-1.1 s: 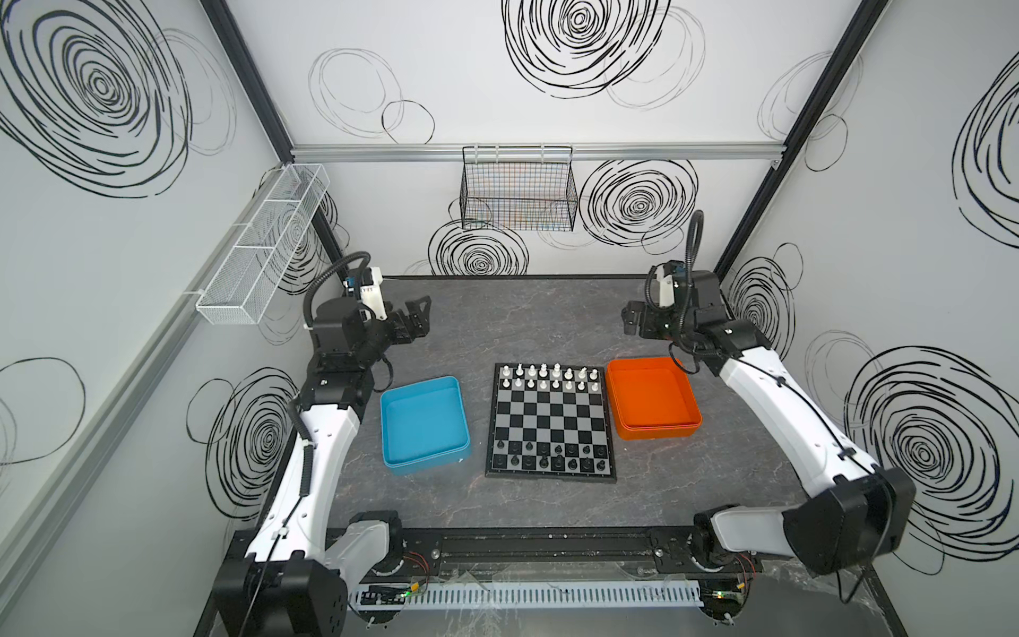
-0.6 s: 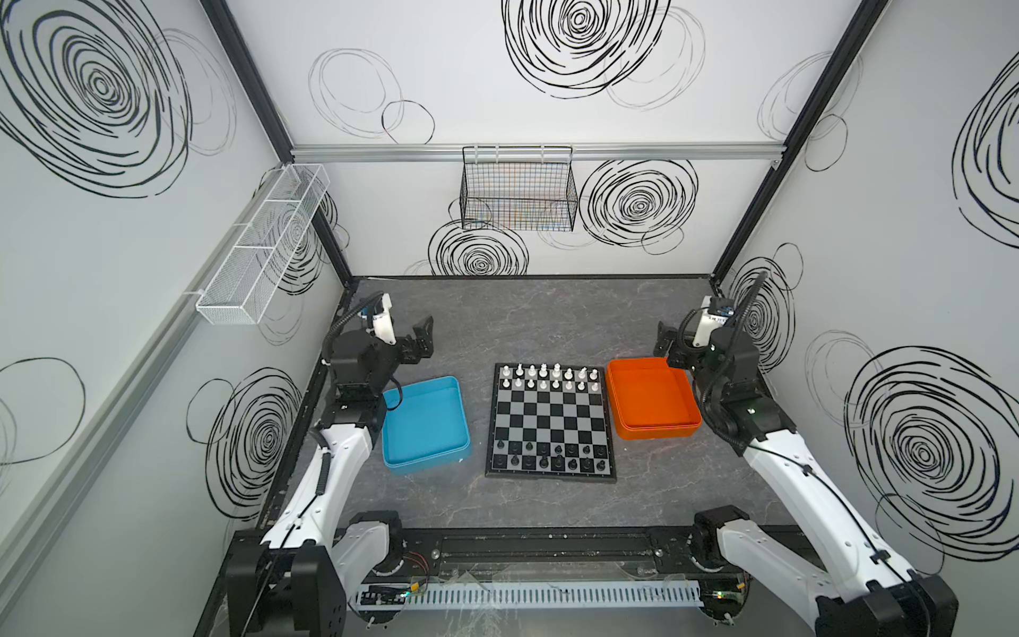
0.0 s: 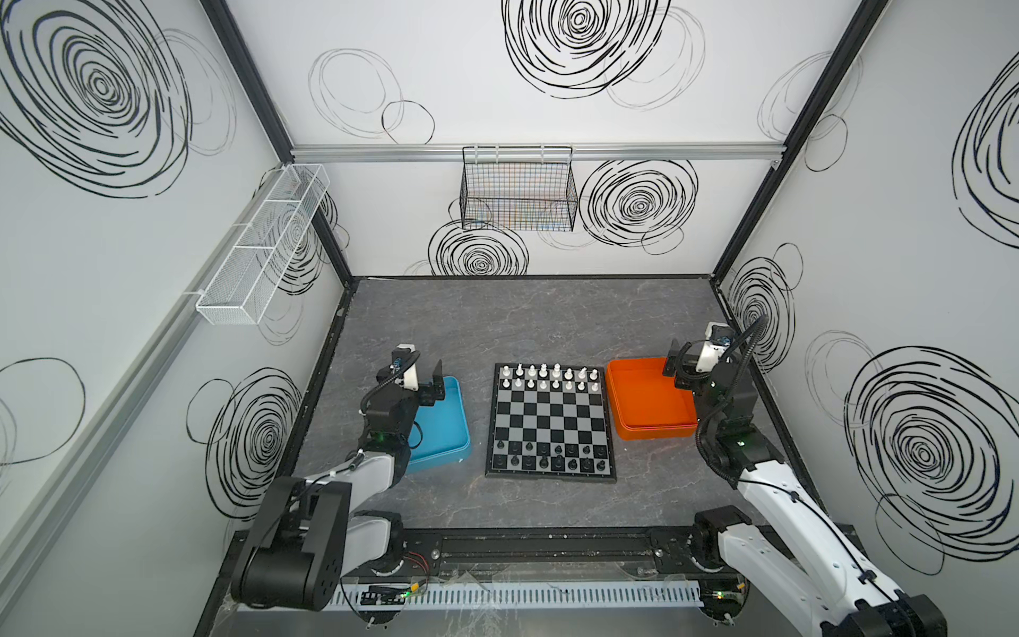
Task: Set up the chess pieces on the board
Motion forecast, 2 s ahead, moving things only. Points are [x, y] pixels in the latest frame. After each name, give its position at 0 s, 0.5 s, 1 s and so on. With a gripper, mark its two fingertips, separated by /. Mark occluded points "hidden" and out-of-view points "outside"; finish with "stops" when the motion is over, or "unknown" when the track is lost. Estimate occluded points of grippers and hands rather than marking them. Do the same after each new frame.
robot's right gripper: [674, 341]/[722, 347] [678, 358]/[725, 366] [678, 353]/[723, 364] [674, 363]/[718, 372] [668, 364]/[709, 370]

